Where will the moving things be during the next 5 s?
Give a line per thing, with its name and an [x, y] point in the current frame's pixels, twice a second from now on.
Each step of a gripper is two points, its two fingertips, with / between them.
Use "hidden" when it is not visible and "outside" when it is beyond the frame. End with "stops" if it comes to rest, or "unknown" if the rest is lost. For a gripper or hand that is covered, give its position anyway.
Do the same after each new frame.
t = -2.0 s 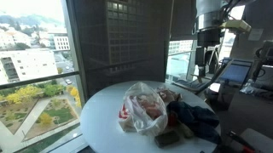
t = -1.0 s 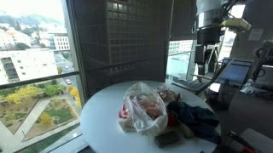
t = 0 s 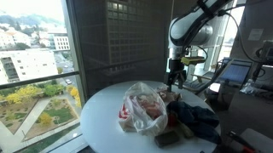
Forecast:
gripper: [181, 89]/[171, 92] [167, 94]/[157, 98] [165, 98]/[157, 103] [161, 104]/[154, 112] [159, 103]/[152, 110] [157, 104]/[151, 112] [154, 109]/[149, 117] [151, 110]/[148, 118] [148, 112]/[146, 120] [148, 115]/[147, 122] [150, 118]/[148, 123]

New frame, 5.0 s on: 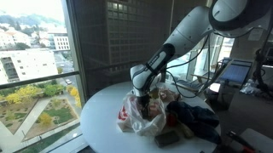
green toy pepper: hidden [147, 110] [156, 99] [173, 92] [177, 96] [176, 103] hidden hidden hidden hidden hidden
gripper: [150, 118]/[148, 123] [151, 110]/[148, 115] [160, 98]/[154, 102] [179, 93]/[171, 95] [183, 97]/[175, 99] [183, 95]/[172, 98] [169, 95]/[158, 98] [158, 105]/[148, 108] [156, 110]/[147, 113] [159, 116]/[150, 120] [160, 119]/[153, 122]

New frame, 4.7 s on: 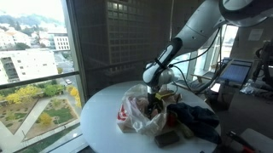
small red toy strawberry: hidden hidden [152, 117] [151, 105] [163, 97] [178, 93] [178, 95] [177, 97] [177, 99] [177, 101] [177, 102]
gripper: [160, 117]/[151, 121] [159, 120]/[154, 122] [155, 115]/[152, 117] [155, 105]/[151, 107] [169, 97]/[164, 98] [184, 93]/[178, 94] [183, 94]/[178, 94] [181, 96]/[177, 97] [176, 100]/[170, 101] [175, 96]/[165, 97] [174, 92]/[164, 93]

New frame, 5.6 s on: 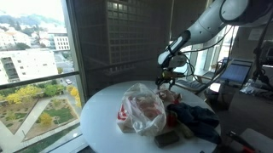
pink cloth: [168, 96] [168, 96] [168, 96] [166, 95] [165, 95] [164, 94] [162, 88] [161, 82] [158, 80] [158, 83] [161, 92]
gripper: [170, 90]/[159, 90] [172, 87]/[162, 87] [169, 89]/[160, 89] [168, 96]/[159, 94] [163, 94]/[159, 94] [162, 87]/[160, 87] [160, 79]/[158, 79] [159, 71]/[158, 71] [157, 67]/[155, 68] [155, 67]/[153, 68] [158, 80]/[157, 81]

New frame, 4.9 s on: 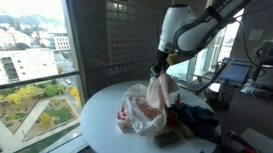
pink cloth: [161, 91] [159, 98] [157, 105] [154, 109] [151, 108] [147, 107] stops
gripper: [159, 76]/[157, 77] [149, 90]/[147, 90] [148, 97]/[147, 97] [149, 109]/[148, 109] [144, 108]/[141, 109] [148, 99]/[141, 103] [162, 88]/[153, 92] [185, 93]/[174, 95] [188, 104]/[178, 106] [185, 110]/[175, 112] [183, 111]/[177, 112]

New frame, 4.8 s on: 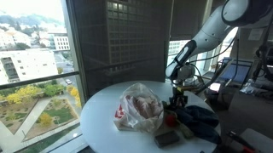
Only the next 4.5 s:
green toy pepper: [164, 105] [163, 105] hidden hidden hidden hidden [171, 96] [175, 99] [174, 98] [173, 98]
dark blue towel: [196, 121] [194, 120] [187, 113] [173, 100] [160, 87] [148, 75] [143, 72] [148, 83] [151, 94] [153, 102]
gripper: [183, 111]/[177, 112] [181, 109]/[175, 109] [175, 96]/[168, 97] [167, 79]/[160, 80] [161, 61]/[154, 63] [152, 42]/[145, 46] [146, 35]/[138, 40] [159, 50]/[152, 54] [153, 75]/[147, 79] [149, 85]/[145, 90]

